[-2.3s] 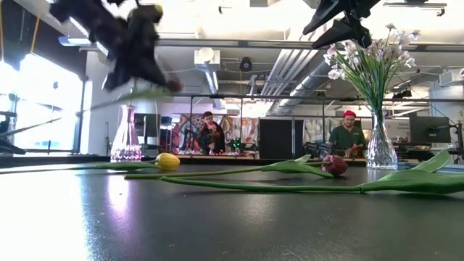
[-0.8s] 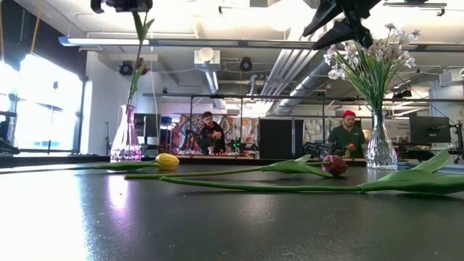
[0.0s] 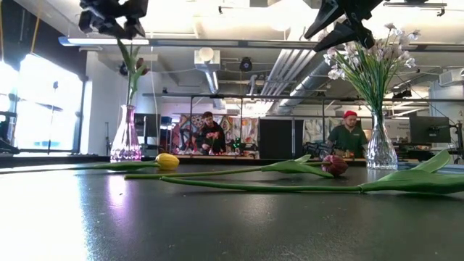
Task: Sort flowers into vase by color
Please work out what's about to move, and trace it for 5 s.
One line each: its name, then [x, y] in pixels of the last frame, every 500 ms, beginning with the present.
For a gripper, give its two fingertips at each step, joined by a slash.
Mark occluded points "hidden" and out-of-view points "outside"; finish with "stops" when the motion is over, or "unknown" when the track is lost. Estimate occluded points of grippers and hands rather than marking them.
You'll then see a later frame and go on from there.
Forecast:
dark red tulip: [128, 68] [122, 74] [119, 76] stops
dark red tulip: [274, 168] [274, 168] [274, 168] [274, 168] [274, 168] [274, 168] [272, 168] [251, 125] [217, 53] [191, 40] [168, 43]
left gripper: [126, 38]/[133, 38] [126, 44]/[140, 39] outside outside outside [281, 173]/[269, 175] [274, 174]/[268, 175] [254, 127]/[252, 126] [228, 48]/[225, 46] [202, 32]/[199, 30] [175, 32]/[173, 30]
right gripper: [304, 38]/[314, 51] [307, 39]/[316, 52] [311, 38]/[320, 52] [320, 42]/[329, 55] [330, 51]/[340, 63] [341, 60]/[352, 70] [345, 63]/[357, 73] [341, 59]/[353, 70] [333, 52]/[346, 64] [331, 50]/[343, 62] [330, 49]/[340, 61]

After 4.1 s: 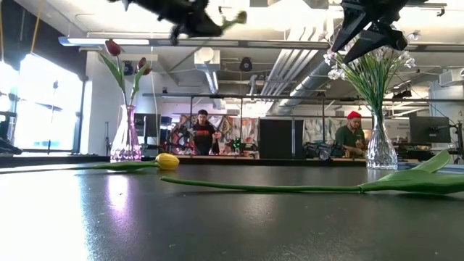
dark red tulip: [210, 38] [187, 41] [163, 43] [144, 41] [132, 33] [131, 37] [135, 42] [138, 53] [140, 64] [136, 74] [131, 80]
left gripper: [223, 32]/[220, 30] [196, 32]/[193, 30] [170, 32]/[167, 30] [150, 30]/[147, 28] [138, 22]/[136, 20] [137, 32]/[134, 30] [144, 36]/[141, 34] [150, 42]/[147, 40] [156, 49]/[153, 48] [153, 53]/[145, 52] [135, 42]/[134, 41]
right gripper: [332, 51]/[344, 62] [331, 50]/[342, 62] [329, 49]/[340, 61] [328, 49]/[339, 61] [328, 49]/[339, 61] [327, 53]/[337, 64] [327, 52]/[337, 64] [328, 52]/[337, 64] [328, 52]/[337, 64] [328, 51]/[337, 64] [333, 65]/[342, 70]

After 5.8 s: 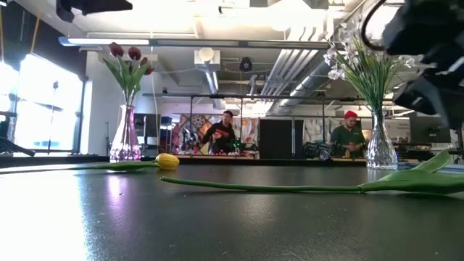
yellow tulip: [381, 183] [382, 183] [386, 182] [366, 114] [312, 56] [319, 56] [308, 45] [288, 29] [291, 32] [286, 23] hidden
left gripper: [133, 7]/[123, 0] [174, 13]/[136, 37] [213, 27]/[148, 75] [227, 36]/[187, 85] [273, 6]/[274, 62] [276, 16]/[275, 63] [273, 26]/[272, 66] [267, 36]/[268, 65] [272, 44]/[271, 58] [283, 33]/[280, 37] outside
right gripper: [395, 102]/[406, 106] [431, 131]/[436, 131] [463, 157]/[463, 154] [430, 104]/[430, 101] [345, 59]/[347, 64] [362, 58]/[361, 63] [357, 48]/[355, 53] [336, 34]/[336, 39] [341, 35]/[342, 40] [347, 20]/[348, 25] outside

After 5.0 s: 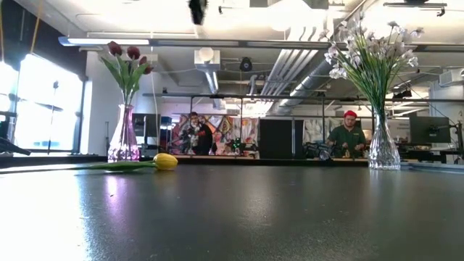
yellow tulip: hidden hidden hidden hidden hidden [103, 6] hidden [193, 14] [211, 29] [192, 29] [179, 27]

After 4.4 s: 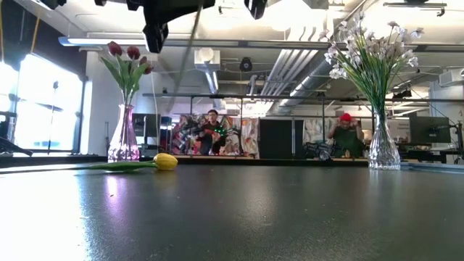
yellow tulip: [194, 29] [182, 27] [172, 25] hidden hidden hidden hidden hidden hidden hidden hidden
left gripper: [215, 0]/[215, 4] outside outside outside outside outside outside outside outside outside [126, 108]/[131, 96]
right gripper: outside outside outside [243, 0]/[246, 1] [254, 0]/[260, 1] outside outside outside [272, 0]/[282, 17] [269, 0]/[280, 22] [265, 4]/[277, 28]

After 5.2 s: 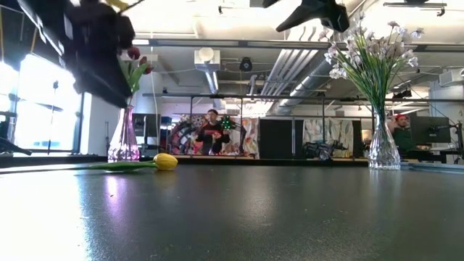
left gripper: [126, 108]/[131, 96] [106, 167]/[112, 162] [105, 173]/[108, 170] outside outside outside outside outside outside outside outside
right gripper: [263, 7]/[276, 30] [276, 20]/[286, 41] [277, 18]/[287, 41] [277, 20]/[288, 41] [277, 22]/[289, 42] [277, 22]/[291, 43] [283, 13]/[299, 37] [286, 6]/[303, 29] [286, 0]/[298, 16] outside outside

